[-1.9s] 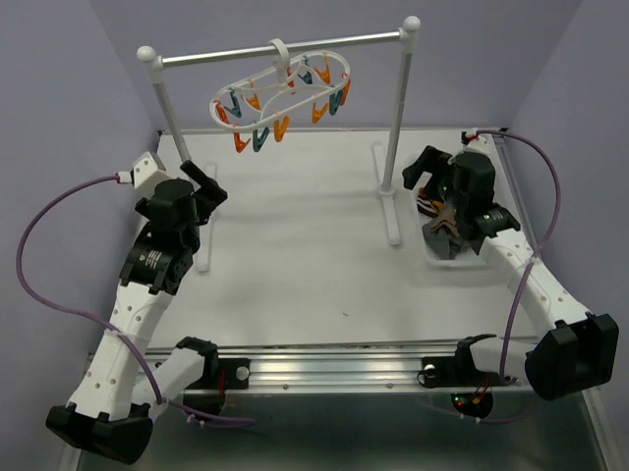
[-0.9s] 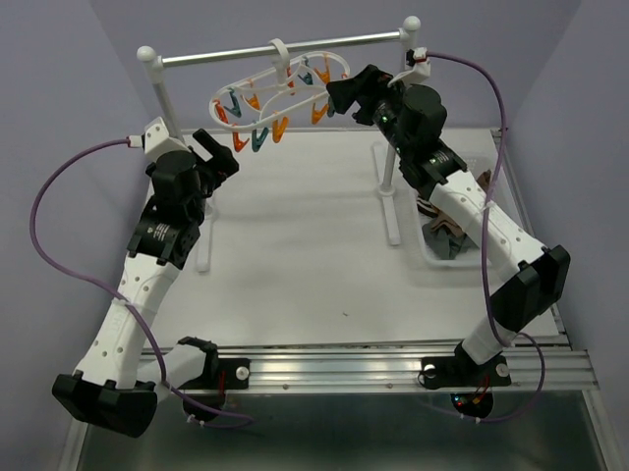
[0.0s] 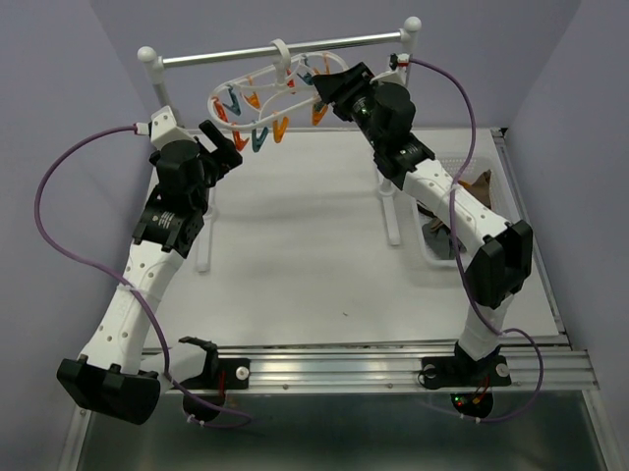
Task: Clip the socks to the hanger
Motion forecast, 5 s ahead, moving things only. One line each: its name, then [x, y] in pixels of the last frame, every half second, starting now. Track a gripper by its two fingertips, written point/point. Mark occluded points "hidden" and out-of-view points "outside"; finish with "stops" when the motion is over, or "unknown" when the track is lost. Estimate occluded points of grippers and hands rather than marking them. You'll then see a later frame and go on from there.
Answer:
white oval clip hanger: [280, 97] [287, 96] [289, 97] [290, 99] stops
robot's left gripper: [199, 160]/[231, 142] [197, 165]/[230, 147] [222, 188]/[257, 186] [240, 167]/[274, 168] [242, 164]/[271, 163] [249, 163]/[275, 162] [241, 150]/[265, 146] [239, 139]/[268, 138] [241, 136]/[272, 135] [239, 129]/[272, 126] [235, 127]/[263, 124]
robot's right gripper: [315, 76]/[326, 86] [318, 74]/[324, 80] [319, 77]/[324, 83] [321, 82]/[326, 88] stops

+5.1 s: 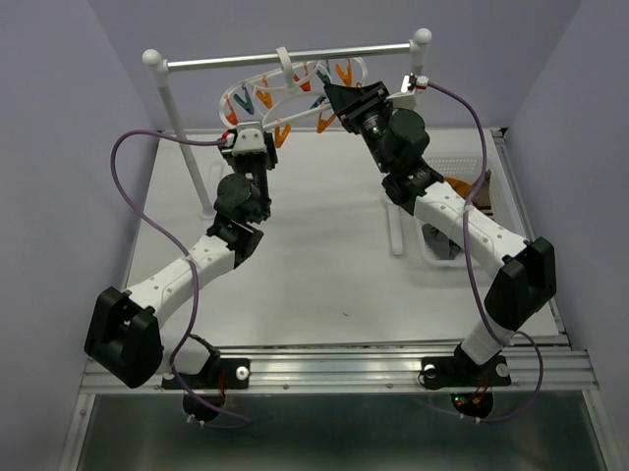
white oval clip hanger: [294, 99] [296, 99] [304, 99] [307, 101] [303, 101] [301, 99] [306, 89] [309, 86] stops
robot's left gripper: [237, 127]/[260, 125] [240, 129]/[260, 128] [253, 129]/[273, 129] [254, 136]/[274, 134] [225, 143]/[265, 139] [243, 177]/[281, 192] [223, 149]/[255, 175] [238, 147]/[254, 183] [250, 138]/[259, 174] [251, 121]/[259, 157] [259, 120]/[268, 153]
robot's right gripper: [324, 86]/[328, 91] [325, 87]/[329, 92] [335, 87]/[340, 92] [334, 90]/[341, 95] [329, 97]/[335, 101] [329, 95]/[336, 99] [333, 83]/[340, 86] [337, 80]/[344, 83] stops

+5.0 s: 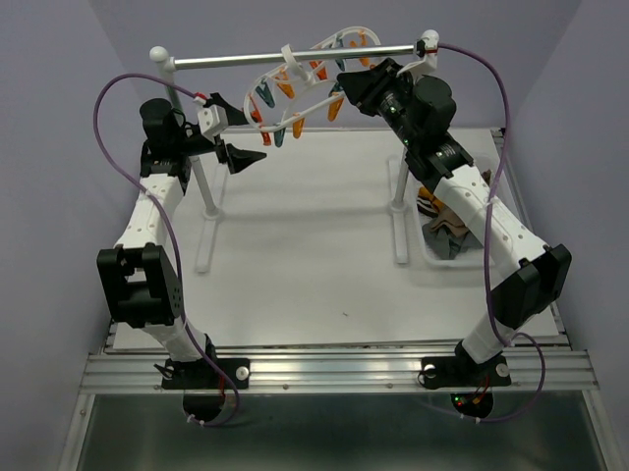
robot's left gripper: [259, 120]/[268, 154] [265, 135]/[270, 166] [261, 134]/[270, 157] [261, 138]/[266, 152] [260, 138]/[267, 154] [261, 137]/[268, 156] [259, 132]/[267, 160] [249, 114]/[263, 148] [249, 126]/[264, 158] [247, 134]/[263, 164] [256, 137]/[268, 163]

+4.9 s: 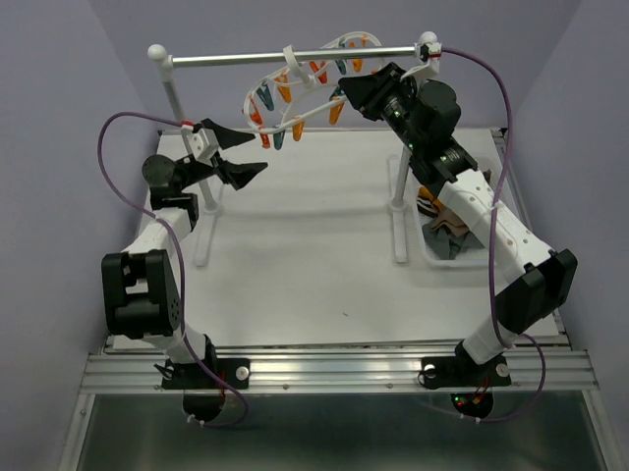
robot's left gripper: [254, 135]/[267, 162] [262, 127]/[273, 155] [264, 127]/[274, 152] [265, 129]/[272, 144] [266, 131]/[271, 142] [266, 134]/[271, 143] [269, 134]/[276, 143] [268, 131]/[276, 141] [267, 126]/[276, 133] [264, 124]/[272, 124] [260, 129]/[267, 125]
robot's right gripper: [339, 83]/[344, 85] [339, 83]/[345, 85] [339, 83]/[345, 85] [339, 83]/[345, 85] [339, 83]/[345, 85] [339, 84]/[345, 86] [341, 85]/[347, 87] [341, 85]/[347, 87] [338, 91]/[351, 96] stops

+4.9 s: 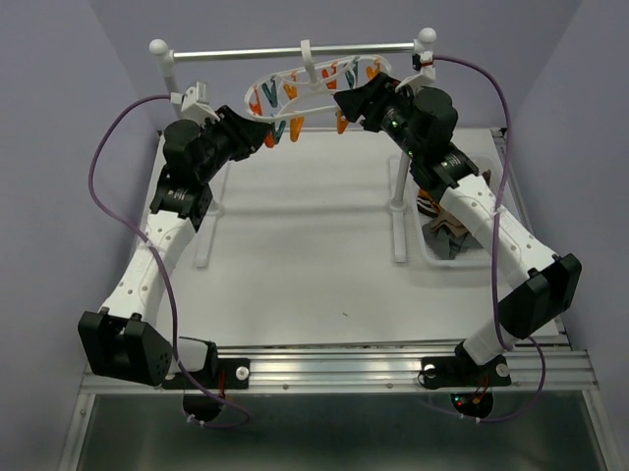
white oval clip hanger: [317, 93] [317, 95] [322, 96] [317, 99] [316, 99] [318, 97] [314, 97] [310, 95] [305, 94] stops
robot's left gripper: [260, 128]/[268, 125] [260, 130]/[267, 126] [262, 128]/[269, 123] [263, 132]/[270, 128] [263, 134]/[270, 130] [264, 132]/[272, 129] [256, 131]/[263, 127] [250, 135]/[258, 129] [248, 134]/[255, 128] stops
robot's right gripper: [337, 95]/[354, 100] [336, 97]/[354, 102] [338, 98]/[356, 103] [339, 101]/[357, 105] [339, 101]/[357, 106] [341, 100]/[356, 103] [335, 109]/[364, 113] [354, 158]/[386, 154] [403, 167]/[441, 175] [460, 189]/[489, 210] [478, 210]/[487, 237]

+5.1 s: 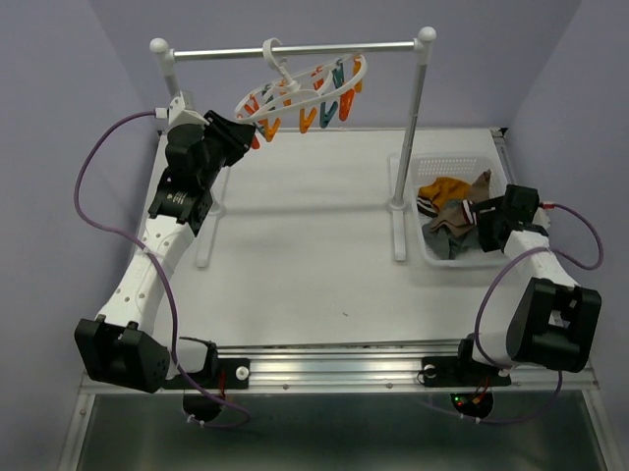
brown sock with striped cuff: [454, 218] [455, 217] [457, 217] [458, 216] [406, 214] [353, 211] [301, 209] [300, 185] [289, 177] [277, 187] [282, 203]
robot's right gripper: [473, 211]/[480, 237] [468, 204]/[469, 224] [473, 205]/[475, 220] [479, 209]/[480, 212] [467, 170]/[467, 170] [362, 174]/[362, 174] [307, 182]/[307, 182] [298, 160]/[298, 160] [287, 152]/[287, 152] [268, 160]/[268, 160] [280, 168]/[280, 168]

